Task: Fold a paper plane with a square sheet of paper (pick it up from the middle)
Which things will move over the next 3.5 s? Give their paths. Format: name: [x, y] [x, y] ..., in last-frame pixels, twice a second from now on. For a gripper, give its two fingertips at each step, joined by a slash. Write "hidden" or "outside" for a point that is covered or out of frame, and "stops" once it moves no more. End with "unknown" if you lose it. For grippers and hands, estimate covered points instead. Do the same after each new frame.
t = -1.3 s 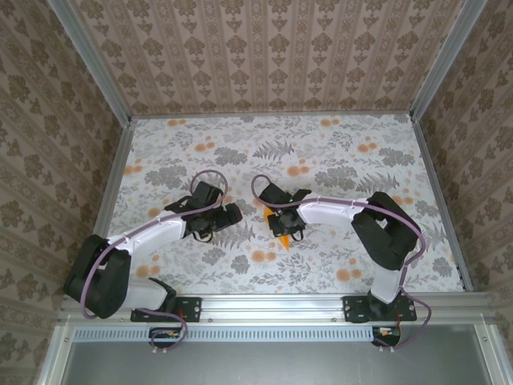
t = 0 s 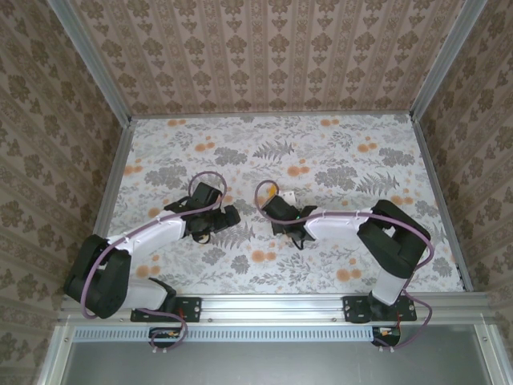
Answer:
orange paper plane: [278, 209] [282, 184] [283, 180] stops
robot's left gripper: [208, 230]/[233, 219] [209, 232]/[234, 221] [211, 231]/[236, 220] [206, 209]/[231, 198] [153, 183]/[181, 172] [139, 197]/[168, 191] [147, 189]/[175, 186] [156, 182]/[184, 181]
robot's right gripper: [284, 219]/[284, 219] [284, 188]/[284, 188] [283, 190]/[286, 190] [275, 177]/[291, 178] [328, 150]/[360, 155] [367, 178]/[396, 187] [349, 175]/[378, 179] [347, 172]/[376, 175]

